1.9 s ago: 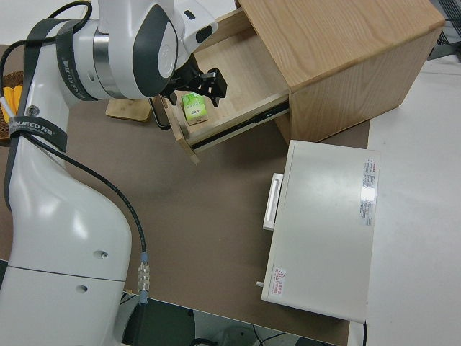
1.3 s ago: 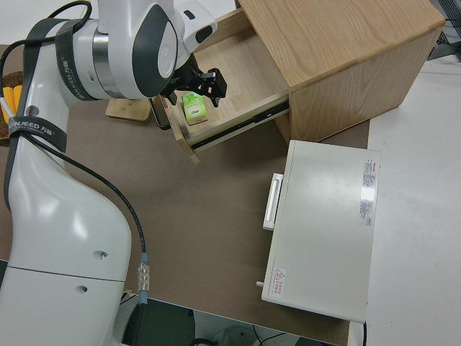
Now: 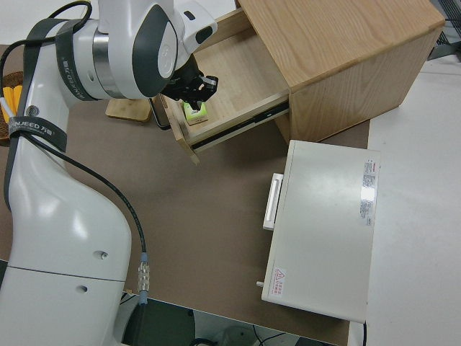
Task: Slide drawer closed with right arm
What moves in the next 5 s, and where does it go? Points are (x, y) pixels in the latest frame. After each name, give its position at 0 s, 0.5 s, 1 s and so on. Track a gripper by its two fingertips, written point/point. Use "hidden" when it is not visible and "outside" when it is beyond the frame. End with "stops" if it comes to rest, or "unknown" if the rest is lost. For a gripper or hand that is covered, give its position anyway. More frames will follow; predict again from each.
wooden drawer with black handle: (218, 83) (218, 83) (218, 83) (218, 83) (218, 83) (218, 83) (218, 83) (218, 83) (218, 83) (220, 82) (230, 77)
black robot gripper: (194, 110)/(199, 110) (192, 113)/(196, 114) (189, 117)/(193, 118) (169, 120)/(173, 121) (136, 123)/(140, 123) (110, 126)/(114, 125) (109, 131)/(113, 128) (117, 132)/(122, 128) (132, 129)/(137, 125) (147, 125)/(152, 122) (161, 118)/(166, 115)

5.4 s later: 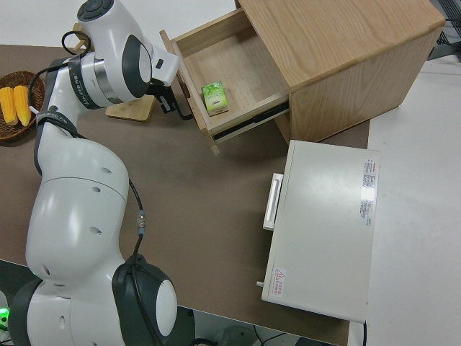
wooden drawer with black handle: (238, 74) (255, 66) (272, 59) (289, 51) (304, 45) (307, 43) stops
black robot gripper: (172, 112)/(177, 109) (190, 107)/(195, 103) (209, 101)/(214, 98) (228, 95)/(233, 92) (245, 90)/(250, 87) (247, 90)/(252, 87) (249, 91)/(254, 87) (215, 97)/(220, 93) (205, 101)/(210, 99) (197, 106)/(202, 106) (189, 110)/(194, 112)

